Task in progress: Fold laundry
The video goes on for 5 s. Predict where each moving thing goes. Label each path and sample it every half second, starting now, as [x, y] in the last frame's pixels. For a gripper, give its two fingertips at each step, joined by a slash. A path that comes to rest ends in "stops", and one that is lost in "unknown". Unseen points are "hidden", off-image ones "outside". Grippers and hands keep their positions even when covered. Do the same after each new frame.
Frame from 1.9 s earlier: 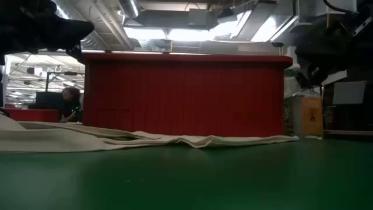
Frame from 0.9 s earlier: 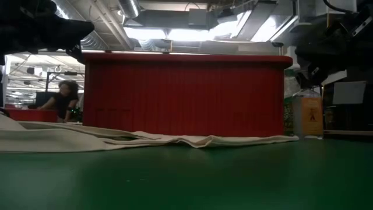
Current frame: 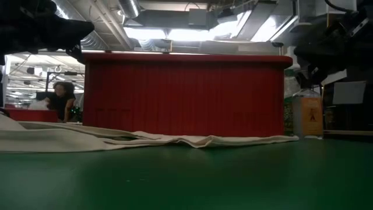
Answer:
robot's right gripper: [297, 51]/[296, 52] [294, 52]/[294, 53] [298, 29]/[293, 37] outside/[299, 11] outside [224, 14]/[229, 20] [205, 38]/[212, 42] [202, 54]/[209, 57] [197, 71]/[204, 72] [208, 76]/[217, 75] [218, 87]/[228, 85]

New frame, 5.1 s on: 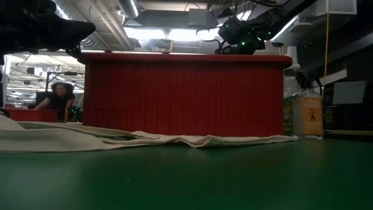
light blue jeans: hidden hidden [219, 79] [221, 62] [224, 52] stops
robot's left gripper: [96, 29]/[95, 28] [96, 29]/[95, 28] [95, 25]/[95, 24] [91, 3]/[90, 2] outside outside [202, 7]/outside [218, 42]/[225, 36] [220, 55]/[228, 50] [221, 57]/[229, 50] [223, 56]/[231, 49]
robot's right gripper: [219, 88]/[228, 86] [224, 84]/[225, 84] [214, 33]/[214, 33] outside outside outside outside outside outside outside outside

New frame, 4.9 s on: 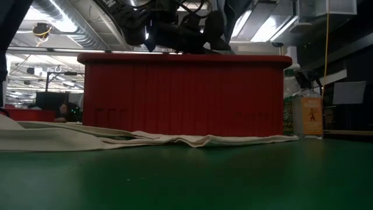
light blue jeans: [223, 50] [223, 50] [221, 50] [214, 44] [203, 38] [190, 34] [186, 33] [183, 32] [186, 35] [170, 63] [160, 80]
robot's left gripper: [223, 56]/[231, 49] [238, 59]/[246, 53] [238, 44]/[239, 43] outside outside outside outside outside outside outside outside
robot's right gripper: outside outside outside outside outside [243, 5]/[247, 4] [248, 16]/[249, 20] [255, 20]/[256, 25] [251, 7]/[251, 15] outside outside

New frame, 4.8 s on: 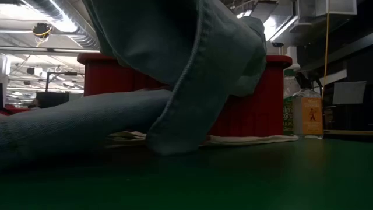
light blue jeans: [160, 80] [160, 80] [160, 80] [160, 81] [161, 81] [161, 82] [161, 82] [161, 82] [163, 83] [164, 84] [167, 85]
robot's right gripper: outside [166, 11]/[167, 15] [158, 35]/[161, 40] [158, 33]/[159, 41] [162, 38]/[163, 47] [159, 41]/[162, 47] [157, 35]/[157, 45] [157, 29]/[157, 30] outside outside outside

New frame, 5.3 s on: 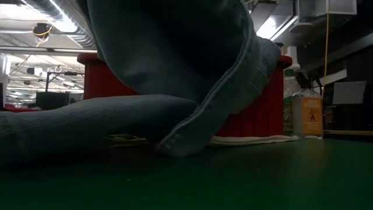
light blue jeans: [169, 85] [169, 85] [171, 85] [172, 84] [177, 84] [195, 89] [210, 106] [213, 111] stops
robot's left gripper: outside outside outside outside outside outside outside [67, 38]/[23, 2] [65, 40]/[26, 6] [168, 10]/outside [172, 79]/[161, 53]
robot's right gripper: [221, 1]/[220, 7] [209, 24]/[210, 33] [190, 16]/[190, 33] outside/[197, 1] outside outside outside outside outside outside outside

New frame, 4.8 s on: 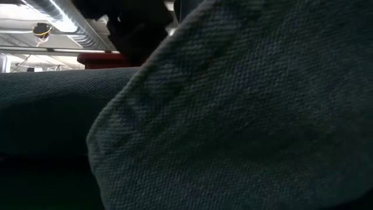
light blue jeans: [213, 111] [218, 113] [220, 114] [216, 114] [214, 114] [211, 114] [213, 109] [205, 101] [186, 94] [189, 98] [204, 107]
robot's left gripper: [175, 57]/[164, 25] [168, 116]/[158, 101] [122, 132]/[122, 131] [92, 86]/[88, 79] [98, 102]/[65, 69] [121, 134]/[93, 123] [128, 164]/[107, 166] [117, 153]/[116, 153] [57, 50]/[56, 50] outside outside

